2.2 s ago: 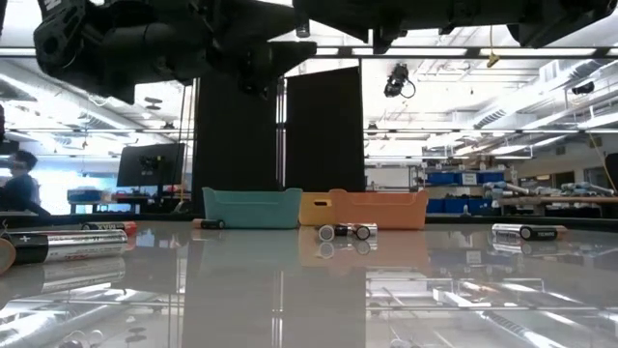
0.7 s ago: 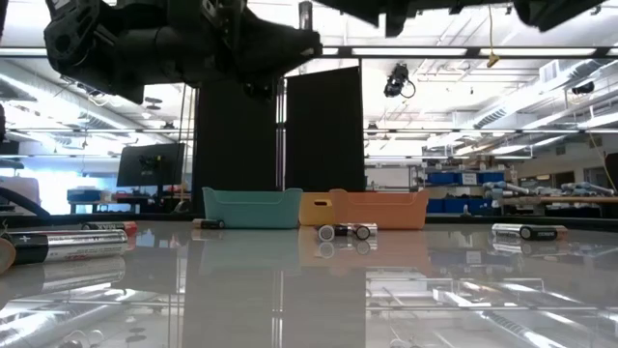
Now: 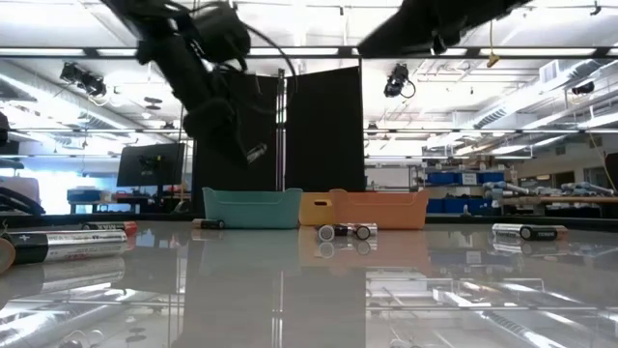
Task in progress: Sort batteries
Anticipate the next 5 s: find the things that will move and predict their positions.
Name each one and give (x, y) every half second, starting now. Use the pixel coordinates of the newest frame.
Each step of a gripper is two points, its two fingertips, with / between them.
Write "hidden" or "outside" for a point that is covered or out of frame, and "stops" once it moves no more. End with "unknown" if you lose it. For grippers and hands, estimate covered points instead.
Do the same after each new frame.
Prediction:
silver and black battery: (251, 157) (258, 199) hidden hidden hidden hidden hidden hidden hidden hidden hidden
red and black battery: (109, 229) (109, 229) (109, 229) (109, 229) (109, 229) (109, 229) (109, 229) (109, 229) (117, 230) (163, 214) (231, 186)
black and copper battery: (209, 224) (209, 224) (201, 224) (189, 225) (181, 225) (182, 225) (187, 225) (194, 225) (202, 224) stops
robot's left gripper: (248, 169)/(248, 170) (250, 209)/(249, 211) (248, 218)/(246, 221) (258, 194)/(257, 197) (239, 148)/(238, 148) (158, 162)/(160, 160) (100, 214)/(109, 212) (95, 233)/(102, 234) (98, 239)/(97, 241) (162, 203)/(162, 204) (254, 139)/(255, 139)
robot's right gripper: (360, 53)/(364, 56) (360, 67)/(364, 69) (363, 72)/(366, 73) (364, 74)/(367, 76) (369, 85)/(372, 86) (377, 100)/(379, 101) (374, 95)/(376, 96) stops

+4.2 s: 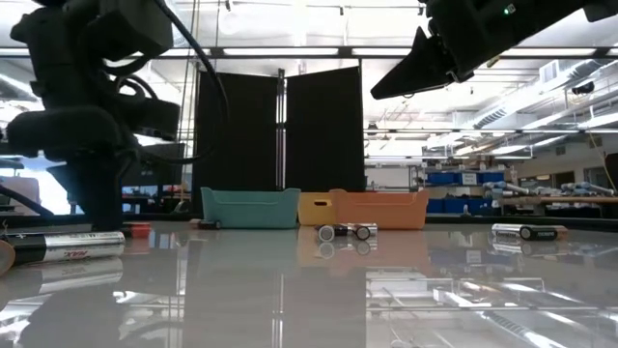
red and black battery: (122, 230) (190, 203) (259, 176) (314, 154) hidden hidden hidden hidden hidden hidden hidden
robot's left gripper: (119, 236)/(118, 237) (208, 162)/(207, 162) (270, 136)/(271, 136) (315, 169)/(316, 169) (317, 197)/(318, 197) (317, 198)/(318, 198) (311, 212)/(312, 212) (310, 212)/(312, 212) (315, 201)/(317, 201) (312, 199)/(316, 200) (322, 131)/(323, 131)

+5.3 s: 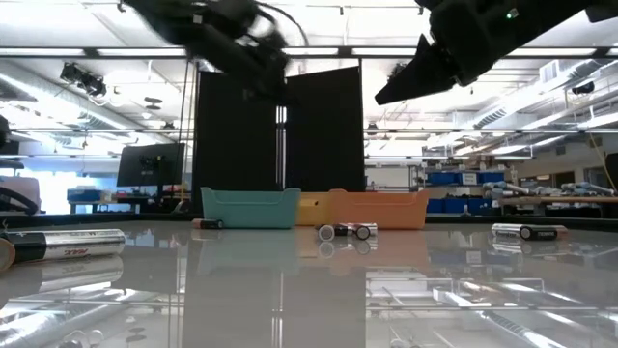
silver and black battery: (358, 229) (358, 229) (358, 229) (358, 229) (358, 229) (358, 229) (341, 197) (323, 164) (306, 131) (268, 163) (252, 200)
black and copper battery: (358, 232) (358, 232) (358, 232) (358, 232) (358, 232) (358, 232) (369, 232) (379, 232) (390, 232) (402, 231) (419, 231)
robot's left gripper: (301, 106)/(301, 106) (251, 85)/(251, 85) (223, 94)/(223, 94) (219, 97)/(219, 96) (219, 97)/(219, 97) (219, 99)/(219, 98) (218, 101)/(218, 101) (219, 101)/(218, 101) (220, 97)/(220, 96) (219, 91)/(219, 91) (218, 90)/(218, 90)
robot's right gripper: (378, 101)/(378, 101) (365, 112)/(365, 112) (356, 167)/(356, 167) (359, 183)/(356, 183) (366, 199)/(362, 199) (365, 223)/(362, 222) (362, 236)/(361, 235) (363, 209)/(363, 209) (309, 131)/(311, 133) (266, 158)/(269, 159) (250, 200)/(253, 199)

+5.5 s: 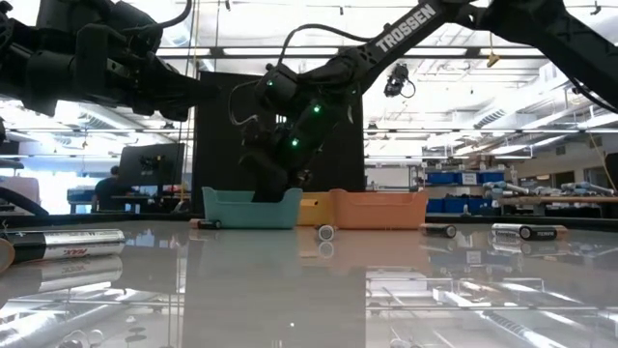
black and copper battery: (205, 224) (205, 224) (206, 224) (207, 224) (207, 224) (207, 225) (209, 225) (208, 227) (290, 205) (355, 187) hidden
black and copper battery: (437, 230) (460, 230) (479, 229) (484, 229) stops
robot's left gripper: (218, 91)/(218, 90) (210, 133)/(209, 133) (184, 201)/(184, 202) (191, 206)/(190, 208) (195, 215)/(191, 219) (203, 225)/(199, 229) (191, 236)/(190, 237) (196, 226)/(194, 226) (298, 155)/(298, 155) (352, 196)/(352, 196) (353, 206)/(354, 206)
robot's right gripper: (252, 211)/(257, 210) (265, 171)/(267, 171) (337, 132)/(337, 132) (372, 125)/(372, 125) (369, 124)/(369, 124) (369, 124)/(369, 124) (369, 124)/(370, 124) (381, 117)/(382, 117) (421, 137)/(421, 137) (428, 134)/(428, 134) (428, 132)/(428, 132)

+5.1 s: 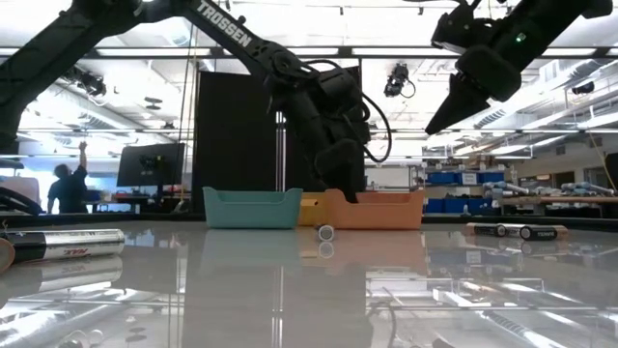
black and copper battery: (486, 229) (486, 229) (486, 229) (486, 229) (486, 229) (489, 229) (469, 214) (396, 175) (382, 202) (379, 205) hidden
silver and black battery: (517, 231) (517, 231) (517, 231) (517, 231) (517, 231) (535, 231) (567, 231) (600, 231) (616, 230) hidden hidden
black and copper battery: (544, 233) (544, 233) (544, 233) (544, 233) (544, 233) (545, 233) (541, 233) (520, 232) (494, 230) (466, 228) (442, 227)
robot's left gripper: (353, 206)/(353, 207) (362, 181)/(364, 181) (356, 143)/(356, 143) (282, 121)/(282, 121) (237, 134)/(237, 134) (236, 133)/(236, 133) (236, 134)/(236, 134) (236, 135)/(236, 135) (235, 140)/(235, 140) stops
robot's right gripper: (428, 132)/(428, 132) (424, 128)/(424, 128) (412, 117)/(413, 117) (415, 145)/(415, 146) (459, 198)/(464, 198) (470, 234)/(477, 232) (458, 230)/(460, 228) (370, 162)/(371, 161) (367, 204)/(369, 202) (365, 202)/(368, 200) (375, 156)/(379, 154)

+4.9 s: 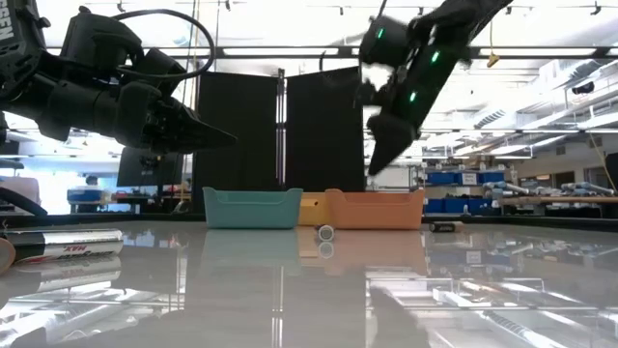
black and copper battery: (446, 227) (428, 226) stops
silver and black battery: (61, 246) (61, 246) (61, 246) (61, 246) (60, 246) (59, 247) (70, 245) (99, 238) (199, 179) (257, 180) (253, 203)
black and copper battery: (0, 255) (0, 255) (0, 255) (0, 255) (0, 256) (0, 257) (3, 257) (12, 254) (112, 245) (219, 238) (297, 232)
robot's left gripper: (235, 141)/(234, 141) (224, 153)/(224, 153) (167, 189)/(166, 189) (145, 150)/(147, 135) (100, 203)/(97, 184) (97, 225)/(94, 216) (94, 260)/(88, 257) (120, 251)/(117, 251) (227, 167)/(226, 168) (272, 179)/(272, 179) (262, 199)/(262, 200)
robot's right gripper: (371, 175)/(375, 172) (393, 145)/(393, 145) (398, 162)/(398, 162) (396, 161)/(396, 160) (396, 157)/(396, 157) (396, 156)/(396, 156) (397, 157)/(397, 157) (400, 159)/(400, 158) (415, 163)/(415, 163) (411, 158)/(411, 158) (411, 156)/(411, 156)

